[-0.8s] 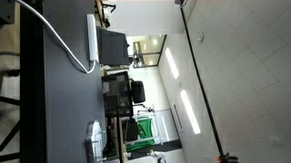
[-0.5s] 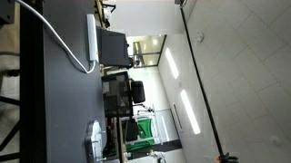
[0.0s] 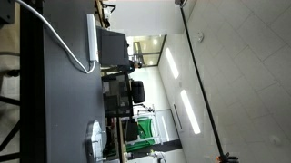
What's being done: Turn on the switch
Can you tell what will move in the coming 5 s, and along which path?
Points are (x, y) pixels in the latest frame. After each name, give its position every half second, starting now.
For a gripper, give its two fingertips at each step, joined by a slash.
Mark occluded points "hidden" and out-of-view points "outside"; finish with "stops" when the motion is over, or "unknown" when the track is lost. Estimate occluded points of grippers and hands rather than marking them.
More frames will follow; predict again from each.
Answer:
black robot gripper: outside outside (140, 7)/(139, 0) (133, 38)/(131, 27) (125, 54)/(124, 50) (118, 55)/(118, 54) (118, 55)/(118, 54) (117, 56)/(117, 55) (111, 58)/(111, 57) (103, 56)/(103, 56) (98, 56)/(98, 55)

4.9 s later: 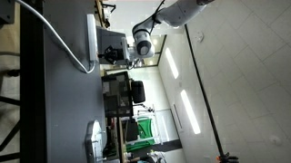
black robot gripper: (98, 56)/(98, 55) (98, 56)/(98, 55) (98, 56)/(98, 56) (98, 56)/(98, 56) (97, 56)/(97, 55) (97, 56)/(97, 55) (97, 58)/(97, 57) (97, 59)/(97, 58) (99, 60)/(99, 58) (103, 62)/(103, 58) (113, 60)/(113, 54)

